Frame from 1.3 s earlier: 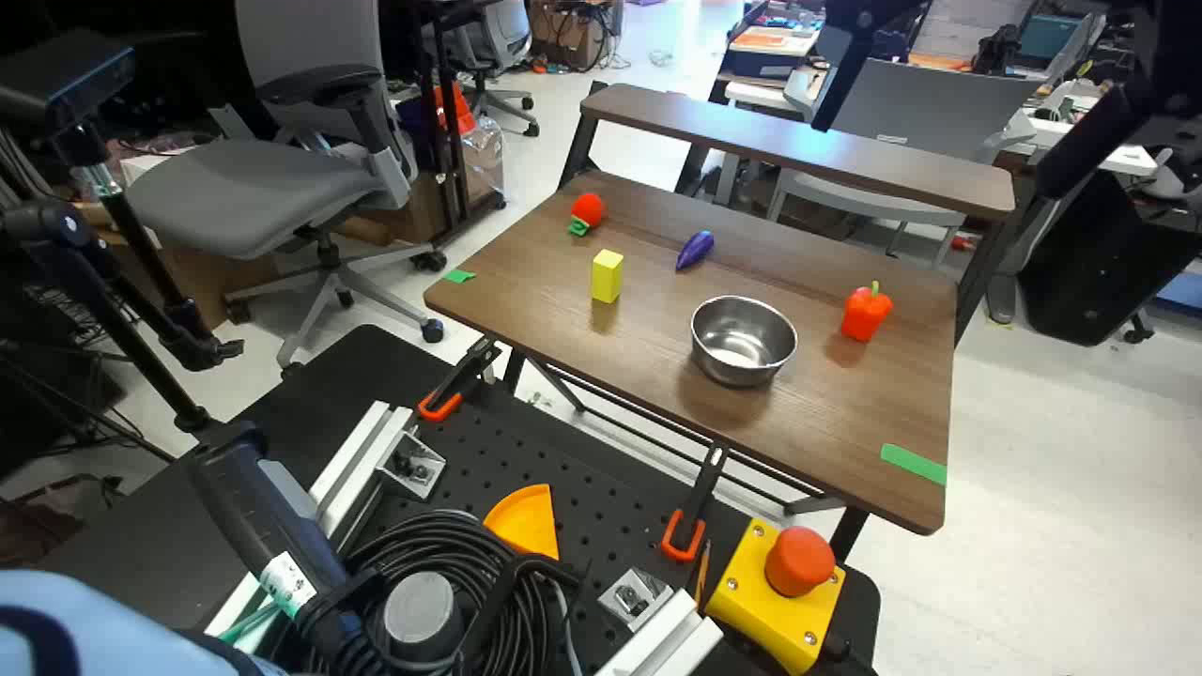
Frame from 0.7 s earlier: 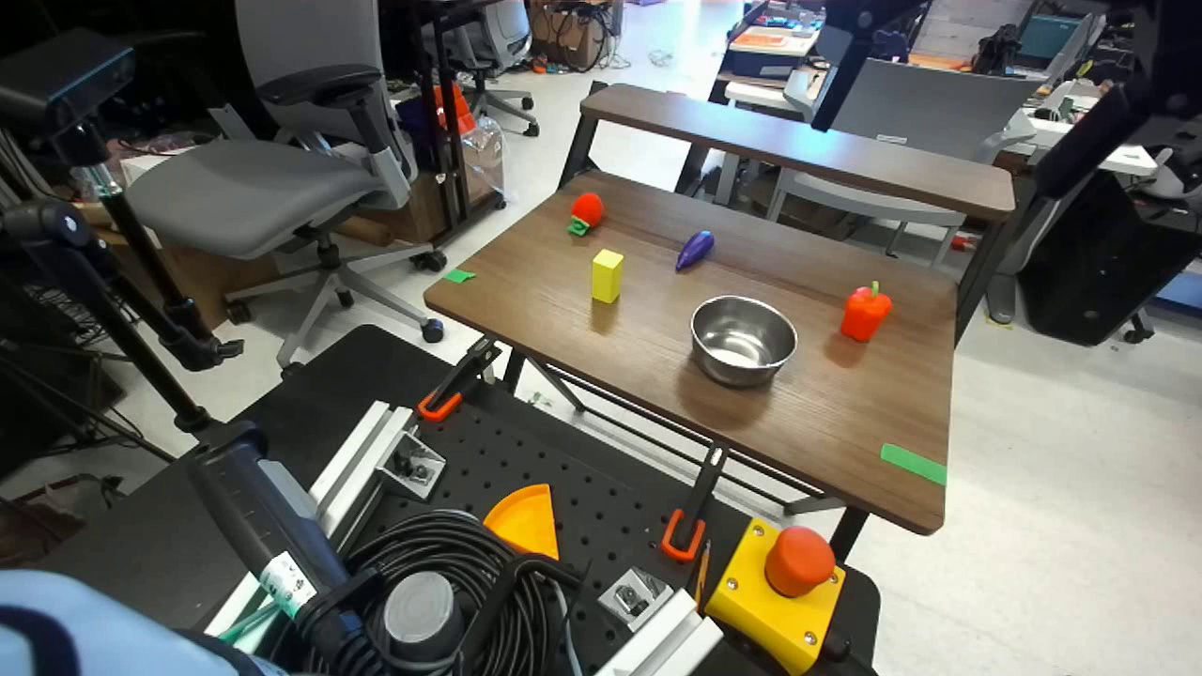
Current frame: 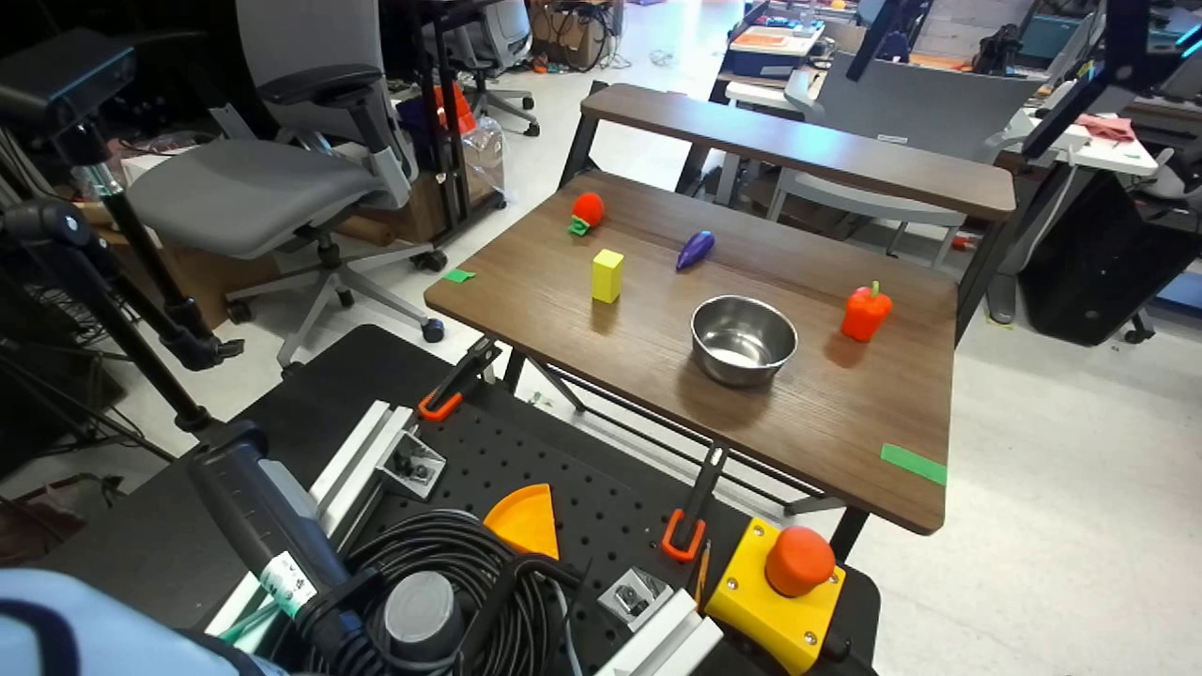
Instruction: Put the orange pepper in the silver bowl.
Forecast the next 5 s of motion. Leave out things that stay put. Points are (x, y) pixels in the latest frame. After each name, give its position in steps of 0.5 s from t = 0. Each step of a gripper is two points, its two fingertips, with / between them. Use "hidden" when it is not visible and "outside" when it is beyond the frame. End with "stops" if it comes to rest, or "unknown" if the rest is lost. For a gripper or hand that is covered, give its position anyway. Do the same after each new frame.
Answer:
orange bell pepper: (866, 314) (866, 314) (866, 314) (866, 314) (866, 314) (866, 314) (864, 308) (859, 265) (778, 274) (725, 286) (730, 309)
gripper: (1029, 150)/(869, 83) (1065, 139)/(940, 91) (975, 219)/(883, 184) (947, 275)/(865, 247) (918, 297)/(844, 272) (902, 317)/(835, 294) (882, 323)/(845, 310) (883, 270)/(842, 259) (811, 258)/(769, 245) (739, 302)/(699, 288) (748, 316)/(710, 302)

